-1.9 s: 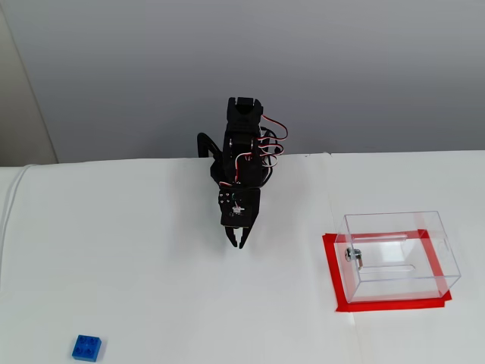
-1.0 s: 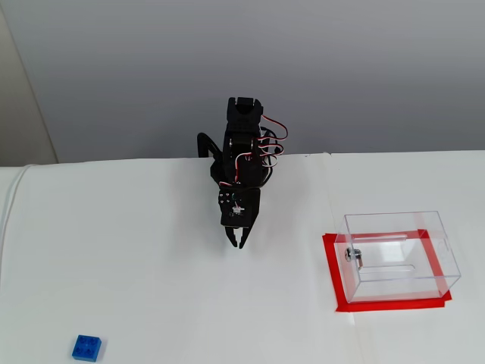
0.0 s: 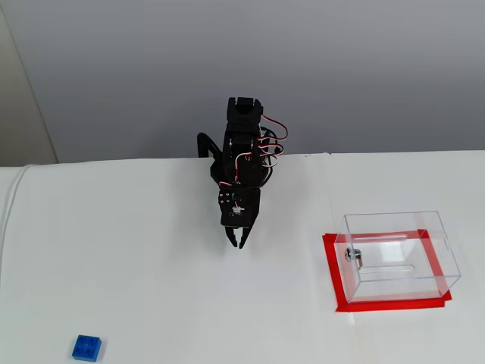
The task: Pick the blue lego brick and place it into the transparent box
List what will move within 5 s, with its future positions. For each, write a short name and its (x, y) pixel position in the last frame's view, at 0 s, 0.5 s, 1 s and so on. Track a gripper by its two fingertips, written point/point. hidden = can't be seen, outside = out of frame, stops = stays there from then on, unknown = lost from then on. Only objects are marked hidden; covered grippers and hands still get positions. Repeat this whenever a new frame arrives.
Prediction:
black robot gripper: (236, 246)/(241, 248) (236, 246)/(241, 248) (236, 246)/(241, 248) (236, 246)/(241, 248) (236, 246)/(241, 248) (236, 246)/(241, 248) (236, 246)/(241, 248) (236, 246)/(241, 248) (233, 245)/(238, 247) (216, 237)/(220, 240) (184, 235)/(188, 238)

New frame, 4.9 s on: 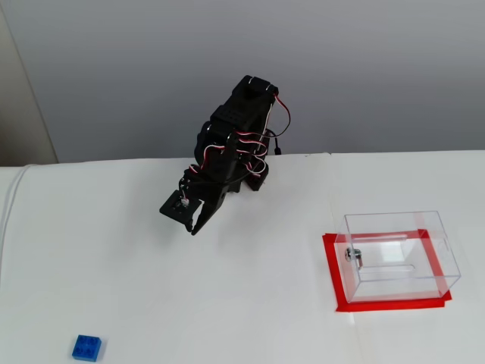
black robot gripper: (189, 231)/(193, 234) (163, 251)/(167, 255) (136, 271)/(141, 275) (110, 289)/(116, 294) (88, 303)/(99, 311) (70, 315)/(86, 325) (71, 322)/(87, 333) (70, 329)/(86, 341) (68, 334)/(83, 347) (69, 339)/(84, 352) (74, 344)/(90, 356)

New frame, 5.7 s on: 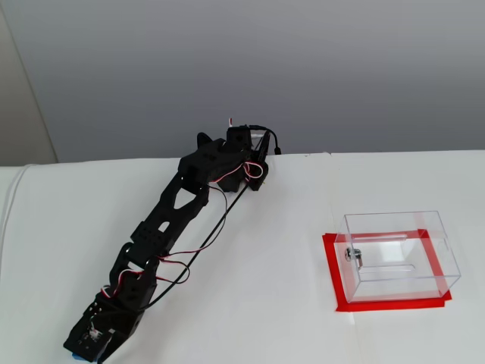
black robot gripper: (80, 351)/(99, 362) (77, 345)/(94, 357) (73, 338)/(89, 352) (74, 333)/(88, 351) (80, 331)/(89, 353) (83, 329)/(86, 352) (79, 328)/(84, 349) (71, 332)/(88, 349) (63, 336)/(92, 350) (51, 327)/(88, 343) (58, 334)/(95, 349)

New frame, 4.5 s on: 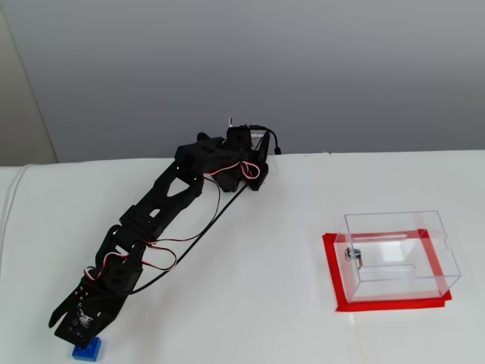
blue lego brick: (86, 348) (86, 348) (86, 348) (86, 348) (86, 348) (85, 348) (85, 348) (86, 348) hidden (96, 319) (137, 271)
black robot gripper: (51, 327)/(88, 343) (58, 334)/(95, 349) (64, 336)/(99, 350) (66, 339)/(101, 352) (65, 340)/(101, 353) (65, 340)/(100, 353) (67, 338)/(99, 353) (74, 344)/(98, 353) (75, 341)/(99, 350) (82, 314)/(109, 323) (118, 268)/(152, 279)

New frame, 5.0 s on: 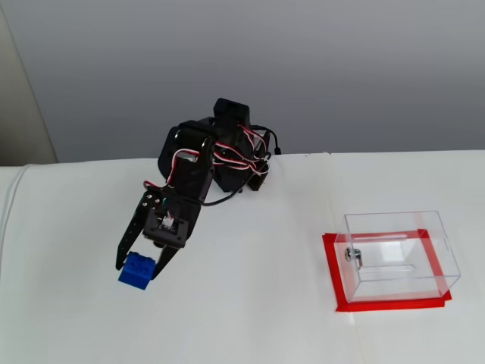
blue lego brick: (137, 271) (273, 226) (371, 195) (386, 208) (401, 221) (402, 234) (368, 261) stops
black robot gripper: (118, 268)/(152, 279) (252, 233)/(284, 225) (357, 208)/(371, 193) (374, 220)/(386, 205) (391, 233)/(400, 218) (402, 240)/(409, 224) (398, 239)/(404, 222) (371, 223)/(375, 220) (307, 214)/(312, 214) (271, 219)/(277, 220) (254, 234)/(260, 235)

